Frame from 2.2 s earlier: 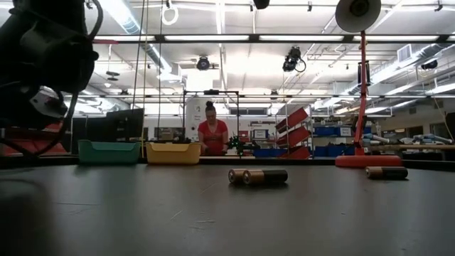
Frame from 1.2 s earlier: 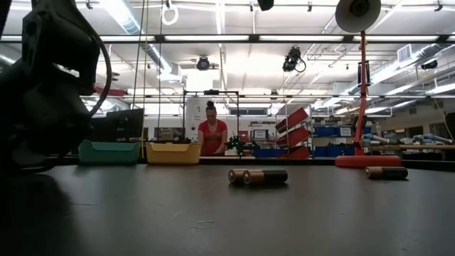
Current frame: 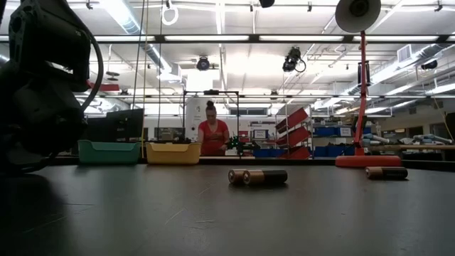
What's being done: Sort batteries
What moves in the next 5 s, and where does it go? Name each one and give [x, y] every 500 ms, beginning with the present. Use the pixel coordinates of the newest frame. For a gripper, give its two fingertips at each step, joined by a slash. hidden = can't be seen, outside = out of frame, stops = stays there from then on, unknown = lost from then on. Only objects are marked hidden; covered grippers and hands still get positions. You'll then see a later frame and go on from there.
small copper and black battery: hidden hidden hidden hidden hidden hidden hidden hidden hidden [63, 166] [92, 166]
left gripper: outside outside outside outside outside outside outside outside outside [59, 164]/[64, 164] [98, 154]/[103, 153]

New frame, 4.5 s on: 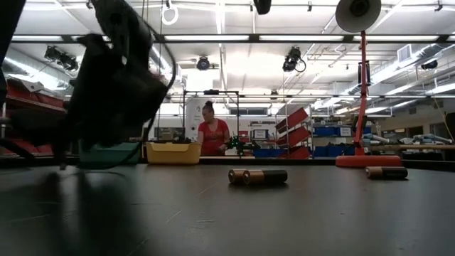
small copper and black battery: [63, 166] [92, 166] [121, 165] [144, 165] [164, 164] [181, 164] [198, 164] stops
left gripper: [59, 164]/[64, 164] [98, 154]/[103, 153] [137, 144]/[143, 142] [151, 150]/[159, 147] [160, 162]/[168, 160] [183, 164]/[189, 162] [209, 162]/[215, 161] [220, 151]/[228, 150] [228, 138]/[237, 137] [218, 138]/[230, 137] [161, 119]/[171, 117]
right gripper: outside outside outside outside [235, 1]/[238, 2] outside outside outside outside [267, 2]/[269, 5] [240, 21]/[242, 26]

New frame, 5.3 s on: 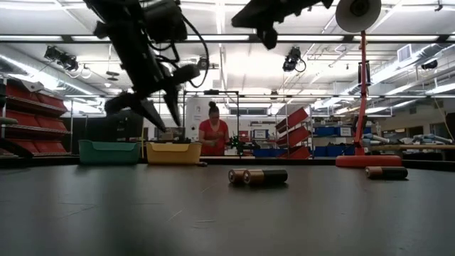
small copper and black battery: [202, 164] [200, 164] [201, 164] [202, 164] [193, 164] [191, 164] [192, 165] [192, 165] [164, 153] [135, 143] [151, 163]
left gripper: [165, 132]/[179, 127] [192, 159]/[214, 150] [192, 160]/[214, 154] [190, 165]/[208, 161] [182, 166]/[197, 166] [183, 166]/[195, 166] [186, 167]/[195, 166] [189, 167]/[195, 166] [161, 153]/[167, 153] [127, 135]/[133, 135] [144, 127]/[152, 127]
right gripper: [232, 21]/[234, 26] [260, 2]/[262, 6] outside outside outside outside outside outside outside outside outside

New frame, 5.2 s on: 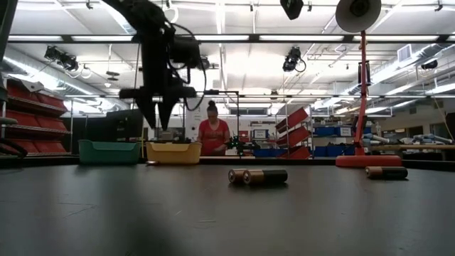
small copper and black battery: [153, 163] [156, 163] [155, 163] [158, 163] [161, 164] [147, 157] [114, 133] [105, 129] hidden hidden hidden
left gripper: [154, 129]/[164, 130] [157, 154]/[172, 156] [153, 159]/[166, 161] [156, 161]/[166, 163] [160, 164]/[166, 166] [147, 157]/[152, 159] [115, 135]/[121, 138] [111, 129]/[117, 130] [137, 118]/[144, 118] [163, 107]/[171, 105] [185, 91]/[194, 85]
right gripper: outside outside outside outside [263, 0]/[265, 1] [264, 0]/[266, 1] outside outside outside [375, 122]/[385, 114] [385, 158]/[400, 156]

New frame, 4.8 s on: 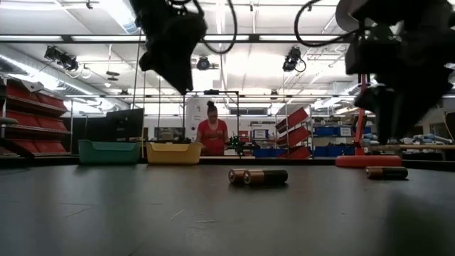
copper and black battery: [387, 173] [387, 173] [380, 167] hidden hidden hidden hidden [210, 92] [184, 142] hidden hidden
left gripper: [183, 95]/[192, 90] [188, 84]/[197, 76] [203, 70]/[215, 58] outside outside outside outside [207, 93]/[213, 90] [182, 138]/[190, 137] [192, 118]/[204, 115] [215, 103]/[222, 93]
right gripper: [382, 144]/[398, 140] [390, 178]/[404, 180] [384, 170]/[392, 172] [298, 36]/[303, 38] outside outside outside outside outside outside [294, 2]/[297, 7]

